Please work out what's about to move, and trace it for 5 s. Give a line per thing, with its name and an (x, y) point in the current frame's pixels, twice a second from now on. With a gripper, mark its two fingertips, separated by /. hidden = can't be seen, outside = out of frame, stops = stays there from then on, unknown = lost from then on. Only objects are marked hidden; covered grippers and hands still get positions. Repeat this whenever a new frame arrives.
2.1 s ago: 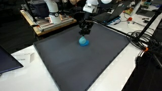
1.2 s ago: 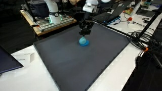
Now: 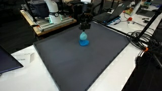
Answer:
teal round-headed sculpting tool: (84, 35) (90, 31) (92, 29) (92, 32) (92, 35) (92, 37) (91, 38) (90, 38) (90, 36) (91, 35) (92, 34)
gripper: (82, 28)/(86, 28) (87, 23)/(91, 23) (89, 20)/(93, 20) (89, 24)/(93, 24) (90, 27)/(94, 27) (90, 30)/(94, 30) (90, 31)/(93, 31) (88, 30)/(92, 31) (88, 28)/(92, 28) (89, 27)/(93, 27) (90, 26)/(94, 26)

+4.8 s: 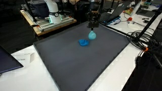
teal round-headed sculpting tool: (92, 34) (92, 35) (91, 37) (93, 37) (93, 37) (93, 38) (93, 39) (93, 39) (94, 40) (96, 39) (96, 40)
gripper: (90, 26)/(94, 26) (90, 27)/(94, 26) (89, 30)/(93, 29) (89, 32)/(93, 30) (89, 31)/(94, 29) (89, 31)/(94, 29) (89, 33)/(93, 31) (88, 34)/(92, 32) (88, 35)/(93, 33) (89, 36)/(93, 33) (89, 36)/(94, 34)

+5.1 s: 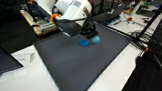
teal round-headed sculpting tool: (96, 40) (96, 40) (97, 38) (98, 37) (97, 40) (96, 42) (94, 42) (91, 41) (88, 38) (87, 35) (83, 31)
gripper: (89, 36)/(94, 34) (89, 37)/(93, 35) (90, 35)/(94, 33) (91, 35)/(95, 32) (90, 38)/(94, 35) (88, 40)/(92, 37) (88, 37)/(93, 34) (85, 35)/(90, 33) (83, 33)/(88, 31) (83, 29)/(88, 27) (79, 26)/(84, 24)

